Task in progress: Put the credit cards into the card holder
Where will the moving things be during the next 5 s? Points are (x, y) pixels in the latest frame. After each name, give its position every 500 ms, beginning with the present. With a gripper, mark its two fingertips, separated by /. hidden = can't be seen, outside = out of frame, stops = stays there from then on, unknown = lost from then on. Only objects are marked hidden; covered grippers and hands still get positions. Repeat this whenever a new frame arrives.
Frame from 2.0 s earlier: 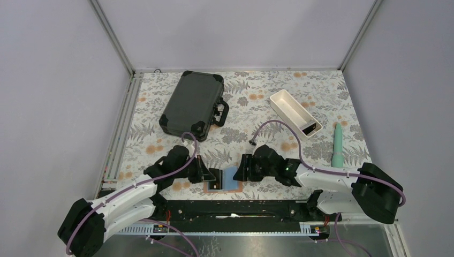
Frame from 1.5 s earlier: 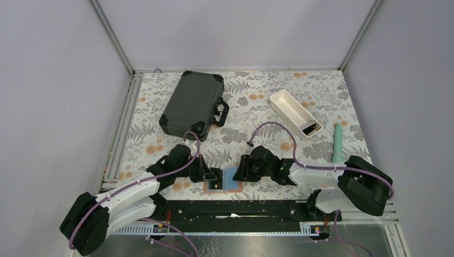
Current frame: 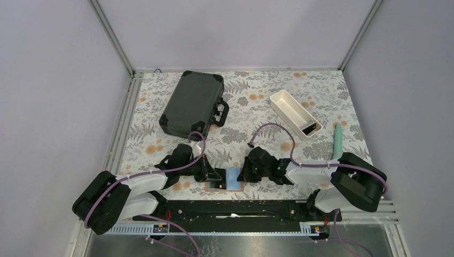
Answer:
black credit card: (219, 178) (219, 178) (220, 178) (221, 178) (222, 179) (223, 179) (223, 179) (225, 179) stops
robot's left gripper: (221, 178)/(221, 178) (222, 178)/(222, 178) (222, 178)/(222, 178) (223, 178)/(223, 178) (226, 179)/(226, 179) (225, 178)/(227, 177) (222, 177)/(227, 176) (222, 178)/(229, 177) stops

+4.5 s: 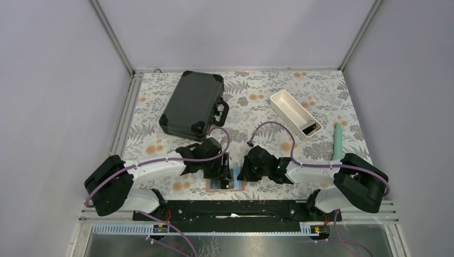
black credit card: (226, 179) (228, 179) (230, 179) (231, 178) (231, 177) (231, 177) (231, 177) (233, 178) stops
robot's left gripper: (220, 178)/(231, 178) (223, 178)/(232, 178) (226, 179)/(235, 179) (228, 177)/(236, 177) (225, 175)/(234, 175) (225, 173)/(234, 173) (226, 172)/(235, 172) (228, 172)/(237, 171) (229, 173)/(238, 172) (225, 167)/(237, 166) (205, 174)/(221, 171)
robot's right gripper: (238, 178)/(238, 178) (239, 178)/(239, 178) (239, 178)/(239, 178) (240, 178)/(240, 178) (244, 173)/(249, 173) (245, 173)/(252, 174) (245, 175)/(248, 175) stops

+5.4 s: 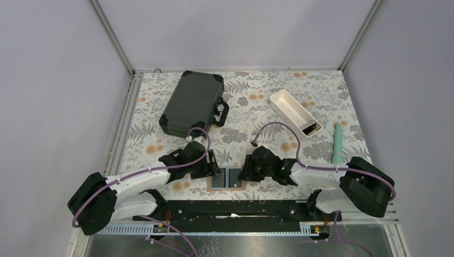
robot's left gripper: (207, 175)/(220, 172) (210, 175)/(217, 173) (210, 175)/(216, 174) (211, 175)/(216, 173) (211, 174)/(217, 173) (213, 173)/(218, 172) (214, 173)/(218, 172) (214, 173)/(218, 172) (212, 168)/(219, 166) (219, 170)/(228, 168) (222, 177)/(231, 176)
robot's right gripper: (239, 177)/(242, 177) (240, 177)/(241, 177) (238, 174)/(238, 174) (234, 172)/(236, 173) (232, 173)/(233, 173) (229, 173)/(231, 173) (227, 174)/(230, 174) (227, 173)/(228, 173) (228, 174)/(228, 174) stops

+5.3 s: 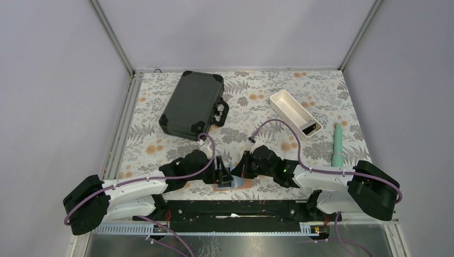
robot's left gripper: (224, 178)/(233, 178) (223, 177)/(232, 177) (224, 178)/(231, 177) (220, 180)/(226, 179) (216, 178)/(222, 178) (220, 169)/(229, 168) (194, 146)/(212, 142) (168, 135)/(188, 131) stops
robot's right gripper: (231, 172)/(231, 172) (231, 172)/(231, 172) (231, 173)/(231, 173) (232, 173)/(232, 173) (240, 170)/(241, 170) (248, 163)/(259, 164) (284, 125)/(298, 130) (308, 127)/(312, 130) (312, 130)/(314, 131) (313, 130)/(314, 130) (316, 126)/(316, 126)

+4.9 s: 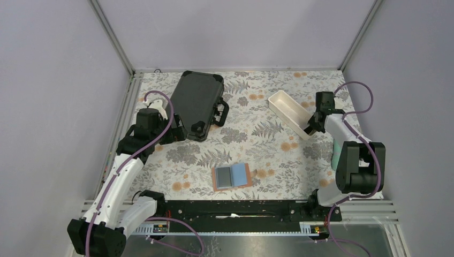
yellow credit card: hidden hidden (244, 152) (240, 161) (238, 170) (236, 174) (235, 175) (234, 175) (232, 175) stops
robot's left gripper: (167, 135)/(187, 132) (170, 139)/(189, 135) (189, 166)/(205, 159) (205, 177)/(219, 171) (208, 175)/(220, 170) (209, 176)/(220, 171) (209, 176)/(219, 171) (210, 176)/(218, 172) (211, 176)/(217, 173) stops
robot's right gripper: (316, 127)/(316, 127) (327, 115)/(327, 115) (275, 125)/(275, 125) (241, 163)/(241, 163) (238, 170)/(238, 170) (238, 172)/(238, 172) (237, 172)/(237, 172) stops

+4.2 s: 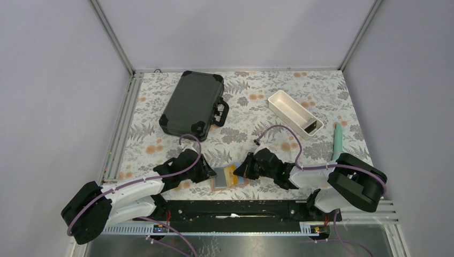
yellow credit card: (231, 175) (229, 176) (228, 176) (226, 176) (227, 178) (225, 179) (223, 179) stops
robot's left gripper: (211, 176)/(216, 174) (212, 176)/(215, 174) (212, 176)/(215, 174) (212, 176)/(215, 174) (211, 177)/(214, 176) (211, 177)/(214, 176) (211, 177)/(213, 176) (210, 176)/(212, 176) (209, 177)/(212, 175) (193, 168)/(209, 161) (167, 136)/(186, 129)
robot's right gripper: (234, 172)/(234, 172) (234, 172)/(234, 172) (234, 172)/(234, 172) (229, 173)/(229, 173) (232, 175)/(235, 176) (232, 177)/(233, 177) (228, 178)/(228, 178) (226, 179)/(226, 179) (226, 179)/(226, 179) (241, 151)/(251, 153) (295, 117)/(308, 124)

